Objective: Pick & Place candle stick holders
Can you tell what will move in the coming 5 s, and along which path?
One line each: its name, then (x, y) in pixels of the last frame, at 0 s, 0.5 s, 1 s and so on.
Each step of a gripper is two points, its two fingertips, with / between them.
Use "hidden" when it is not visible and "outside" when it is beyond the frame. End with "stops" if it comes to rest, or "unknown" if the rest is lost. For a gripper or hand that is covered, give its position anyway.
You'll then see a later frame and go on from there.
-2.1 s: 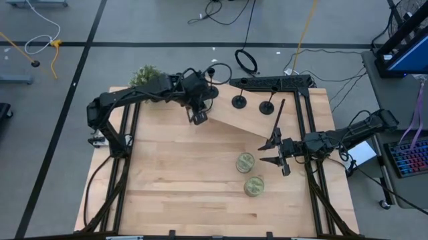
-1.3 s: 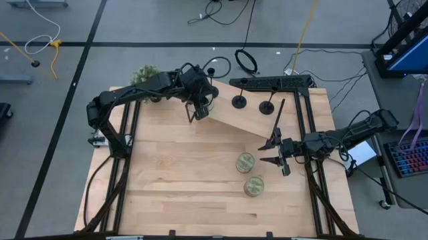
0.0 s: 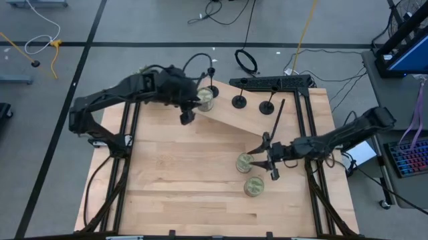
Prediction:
green candle in glass jar: (245, 163) (245, 163) (246, 163) (244, 161) (236, 151) (230, 134) (233, 116) (234, 113) stops
robot's left gripper: (200, 99)/(201, 104) (194, 105)/(195, 109) (192, 106)/(193, 111) (192, 106)/(193, 111) (191, 108)/(192, 112) (190, 117)/(190, 121) stops
robot's right gripper: (249, 163)/(247, 154) (234, 171)/(233, 163) (246, 170)/(246, 163) (249, 171)/(249, 167) (242, 172)/(241, 172) (227, 141)/(227, 141) (233, 117)/(233, 117) (232, 117)/(232, 116) (228, 117)/(228, 117) (230, 114)/(231, 110) (229, 117)/(230, 112)

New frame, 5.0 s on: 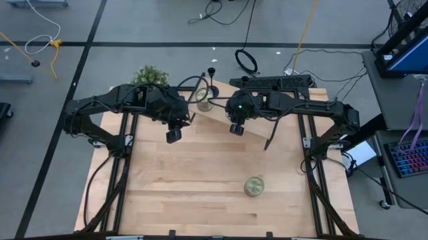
green candle in glass jar: (254, 187) (254, 187) (254, 187) (254, 187) (254, 187) (251, 186) (245, 185) (251, 157) (256, 128) (261, 120) (260, 121)
robot's right gripper: (229, 117)/(230, 112) (230, 115)/(231, 110) (241, 157)/(240, 150) (259, 199)/(256, 192) (261, 196)/(258, 189) (259, 193)/(259, 192) (249, 194)/(249, 194) (244, 162)/(244, 162) (254, 133)/(254, 133) (258, 125)/(258, 125) (257, 127)/(258, 125)

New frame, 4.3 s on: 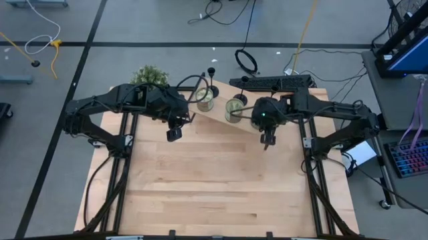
robot's left gripper: (188, 116)/(189, 121) (188, 116)/(189, 121) (188, 116)/(189, 121) (179, 113)/(180, 118) (169, 123)/(169, 128) (170, 140)/(169, 145) (171, 144)/(170, 149) stops
robot's right gripper: (258, 126)/(258, 126) (258, 127)/(258, 126) (259, 128)/(259, 123) (267, 125)/(268, 121) (268, 134)/(268, 129) (271, 147)/(269, 142) (272, 149)/(270, 145) stops

